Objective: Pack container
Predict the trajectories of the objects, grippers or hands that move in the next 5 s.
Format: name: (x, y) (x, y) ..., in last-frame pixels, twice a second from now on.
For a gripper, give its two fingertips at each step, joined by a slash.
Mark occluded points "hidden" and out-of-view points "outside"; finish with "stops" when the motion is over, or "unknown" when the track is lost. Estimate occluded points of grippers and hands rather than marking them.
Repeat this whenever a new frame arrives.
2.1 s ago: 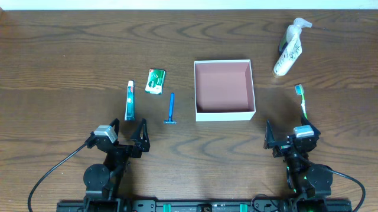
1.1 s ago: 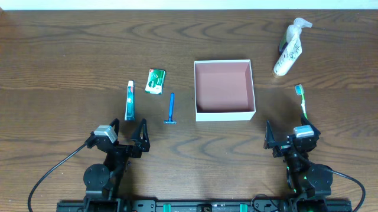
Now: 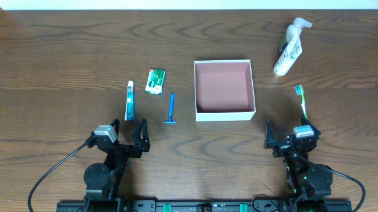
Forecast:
robot's left gripper: (119, 119)/(145, 121) (123, 124)/(148, 123) (124, 126)/(148, 124) (124, 126)/(148, 124) (122, 112)/(147, 115) (126, 119)/(150, 120) (127, 125)/(151, 125) stops
robot's right gripper: (267, 122)/(300, 117) (267, 122)/(300, 117) (268, 121)/(301, 115) (269, 121)/(307, 107) (279, 94)/(324, 76) (273, 86)/(314, 67) (280, 48)/(321, 30) (290, 49)/(329, 38) (286, 49)/(323, 39) (283, 47)/(318, 40) (284, 49)/(315, 44)

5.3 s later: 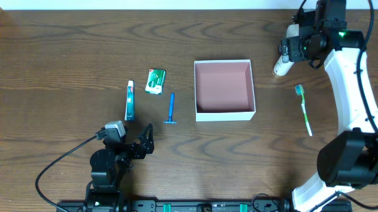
white lotion tube: (289, 56) (289, 56) (290, 56) (282, 46) (258, 29) (240, 41) (222, 53) (209, 62) (209, 64) (210, 66) (210, 68)
robot's right gripper: (282, 49)/(309, 45) (291, 46)/(302, 44) (298, 45)/(298, 45) (305, 20)/(305, 20) (250, 24)/(250, 24) (227, 40)/(227, 40) (216, 48)/(216, 48) (213, 51)/(213, 51) (212, 53)/(212, 53) (208, 52)/(209, 51) (205, 50)/(207, 49)

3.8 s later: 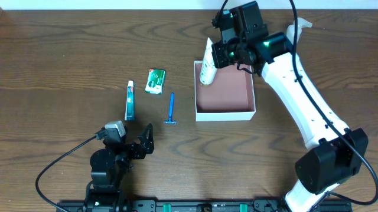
robot's right gripper: (212, 52)/(212, 52) (210, 52)/(211, 52) (207, 52)/(207, 52) (202, 44)/(208, 42) (256, 3)/(288, 4) (297, 7)/(313, 36) outside/(303, 33) (283, 8)/(308, 25) (281, 49)/(313, 49) (284, 31)/(316, 31) (283, 30)/(313, 35)

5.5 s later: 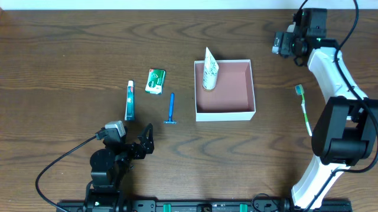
clear pump soap bottle: (292, 38) (292, 38) (292, 38) (292, 38) (292, 38) (292, 37) (291, 36) (291, 35) (293, 34) (286, 30) (272, 32)
robot's right gripper: (275, 40)/(303, 43) (273, 40)/(301, 42) (276, 37)/(304, 40) (275, 39)/(302, 41) (278, 40)/(297, 41) (279, 36)/(298, 37) (283, 36)/(294, 36) (283, 35)/(294, 35) (285, 35)/(296, 35) (289, 28)/(301, 29) (266, 32)/(278, 31)

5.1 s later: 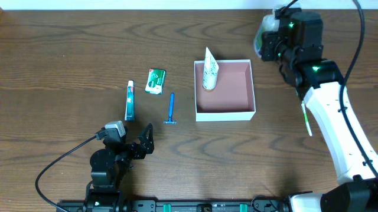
clear pump soap bottle: (268, 34) (244, 42) (236, 52) (233, 59) (230, 65) (230, 65) (230, 65) (230, 67) (232, 70) (232, 77) (231, 76)
robot's right gripper: (261, 37)/(274, 36) (236, 48)/(248, 46) (228, 54)/(240, 53) (226, 61)/(238, 60) (223, 65)/(234, 64) (223, 66)/(234, 65) (222, 65)/(234, 64) (222, 67)/(234, 66) (225, 71)/(236, 70) (224, 77)/(236, 76) (223, 76)/(237, 75)

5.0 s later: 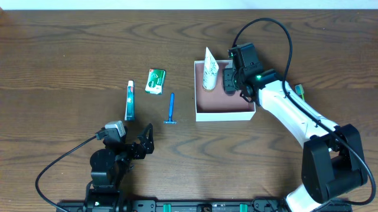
robot's right gripper: (223, 76)/(237, 75) (222, 76)/(237, 74) (222, 71)/(240, 70) (233, 70)/(256, 69) (293, 76)/(329, 84) (287, 87)/(320, 92) (285, 97)/(315, 97) (280, 105)/(308, 103) (288, 108)/(316, 107) (284, 112)/(311, 110) (289, 110)/(306, 108)

